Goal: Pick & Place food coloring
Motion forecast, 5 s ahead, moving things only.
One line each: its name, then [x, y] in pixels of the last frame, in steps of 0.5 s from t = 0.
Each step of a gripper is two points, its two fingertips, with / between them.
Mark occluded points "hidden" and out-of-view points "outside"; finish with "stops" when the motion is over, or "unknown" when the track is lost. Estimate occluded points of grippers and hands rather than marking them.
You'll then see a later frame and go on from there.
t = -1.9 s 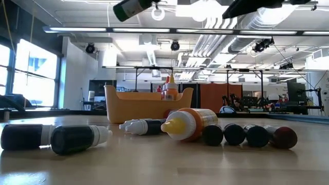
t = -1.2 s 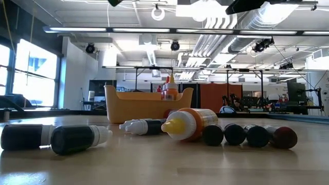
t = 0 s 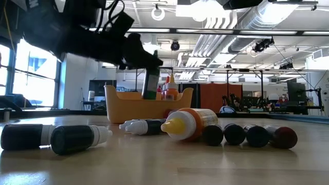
large green food coloring bottle: [151, 78] [146, 96] [145, 98] [145, 98] [145, 98] [147, 98] [149, 98] stops
robot's left gripper: [158, 63]/[162, 62] [146, 86]/[152, 85] [147, 87]/[153, 87] [145, 88]/[151, 88] [146, 88]/[152, 88] [146, 89]/[151, 89] [152, 90]/[162, 90] [158, 80]/[168, 80] [160, 35]/[169, 32] [153, 27]/[162, 25] [154, 24]/[162, 21]
robot's right gripper: [231, 5]/[224, 8] [231, 5]/[224, 8] [231, 5]/[224, 8] [231, 5]/[224, 8] [231, 5]/[224, 8] [231, 5]/[224, 8] [233, 3]/[225, 7] [233, 3]/[225, 7] [239, 5]/[228, 11] [208, 29]/[188, 28] [191, 103]/[167, 99]

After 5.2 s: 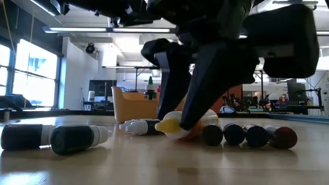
large yellow food coloring bottle: [190, 124] [208, 123] [189, 89] [183, 30] [185, 17] [188, 48] [180, 66] [177, 80] [180, 92] [181, 96] [181, 97]
small dark purple bottle: [212, 135] [234, 134] [228, 134] stops
small dark blue bottle: [234, 134] [257, 136] [250, 135] stops
small dark teal bottle: [256, 136] [284, 137] [280, 137] [281, 137] [281, 137] [281, 137] stops
small dark red bottle: [280, 137] [312, 138] [306, 138] stops
robot's left gripper: [153, 19]/[161, 16] [147, 1]/outside [146, 4]/[153, 0] [143, 7]/[151, 4] [143, 7]/[151, 4] [143, 6]/[151, 2] [143, 5]/[151, 1] [143, 7]/[151, 4] [143, 7]/[151, 4] [143, 7]/[151, 4] [147, 5]/[154, 1]
robot's right gripper: [185, 123]/[164, 116] [204, 136]/[182, 129] [181, 103]/[166, 98] outside outside [184, 39]/[184, 42] [181, 50]/[180, 52] [170, 68]/[170, 69] [173, 81]/[173, 81] [171, 66]/[171, 67] [190, 25]/[184, 31]

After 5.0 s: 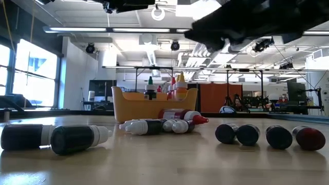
large red food coloring bottle: [182, 117] [182, 117] [182, 117] [182, 117] [182, 117] [182, 117] [168, 117] [170, 117] [167, 117] [171, 64] [151, 6]
small dark white-capped bottle: [138, 125] [138, 125] [138, 125] [138, 125] [138, 125] [138, 125] [119, 124] [123, 124] stops
small dark white-capped bottle: [154, 125] [154, 125] [154, 125] [154, 125] [154, 125] [154, 125] [132, 125] [135, 126] stops
small dark white-capped bottle: [172, 125] [172, 125] [172, 125] [172, 125] [172, 125] [172, 125] [158, 125] stops
robot's left gripper: [148, 4]/[155, 0] outside [185, 32]/[173, 32] [207, 75]/[193, 79] [203, 97]/[194, 103] [203, 100]/[192, 103] [196, 121]/[184, 129] [189, 123]/[178, 130] [186, 124]/[180, 128] [200, 68]/[195, 70] outside
robot's right gripper: [193, 28]/[186, 35] [235, 83]/[222, 85] [244, 25]/[235, 31] outside/[252, 9] outside/[252, 6] outside/[252, 6] outside/[252, 7] outside/[252, 6] outside/[252, 6] outside/[252, 6] outside/[259, 10]

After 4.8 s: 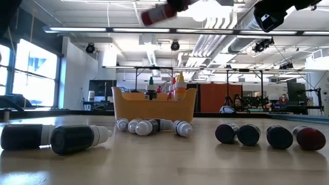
large red food coloring bottle: [167, 11] [129, 0] [153, 48] [169, 21] hidden hidden hidden [141, 0] [147, 33] [152, 61] [157, 76]
robot's left gripper: [186, 12]/[183, 13] outside [172, 50]/[171, 52] outside outside outside outside outside [153, 16]/[154, 12] [160, 55]/[163, 52] [166, 79]/[171, 77]
robot's right gripper: outside/[256, 5] outside/[254, 9] outside/[253, 2] outside/[247, 4] outside outside outside outside outside outside outside

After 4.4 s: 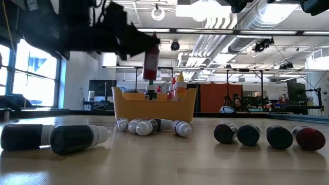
large red food coloring bottle: [151, 59] [156, 73] [161, 87] [165, 98] stops
robot's left gripper: [158, 44]/[159, 41] [167, 77]/[172, 76] [166, 87]/[171, 85] [167, 87]/[171, 85] [170, 87]/[174, 85] [168, 86]/[174, 84] [168, 81]/[175, 77] [166, 53]/[173, 50] [145, 54]/[145, 54] [144, 72]/[144, 72] [146, 37]/[147, 36]

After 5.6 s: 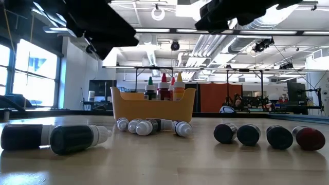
small dark white-capped bottle: [32, 137] [32, 137] [32, 137] [32, 137] [15, 136] hidden hidden hidden hidden hidden [126, 65]
robot's left gripper: [137, 40]/[135, 32] [91, 46]/[86, 31] [37, 109]/[31, 97] [52, 113]/[44, 105] [42, 134]/[30, 128] [38, 144]/[17, 143] outside outside outside outside [122, 70]/[118, 75]
robot's right gripper: [209, 20]/[197, 26] [210, 21]/[198, 27] [211, 22]/[198, 28] [211, 22]/[198, 28] [211, 23]/[199, 29] [212, 24]/[200, 30] [212, 24]/[200, 30] [213, 25]/[200, 30] stops

